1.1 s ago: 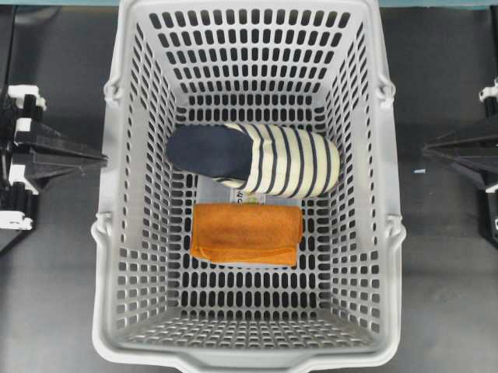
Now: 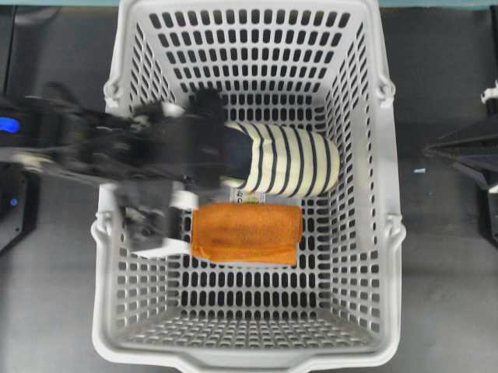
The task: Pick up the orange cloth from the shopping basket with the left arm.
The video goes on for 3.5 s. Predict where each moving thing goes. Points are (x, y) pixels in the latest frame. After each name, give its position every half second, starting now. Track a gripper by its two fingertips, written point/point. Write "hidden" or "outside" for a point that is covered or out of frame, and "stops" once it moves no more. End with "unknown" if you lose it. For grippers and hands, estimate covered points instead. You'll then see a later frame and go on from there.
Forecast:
orange cloth: (246, 234) (246, 234) (246, 235) (254, 234) (244, 214) (243, 200) (242, 187) (241, 176)
robot's left gripper: (222, 193)/(222, 199) (274, 194)/(275, 252) (257, 205)/(257, 260) (252, 224)/(252, 237) (272, 191)/(272, 208) (267, 157)/(268, 175) stops

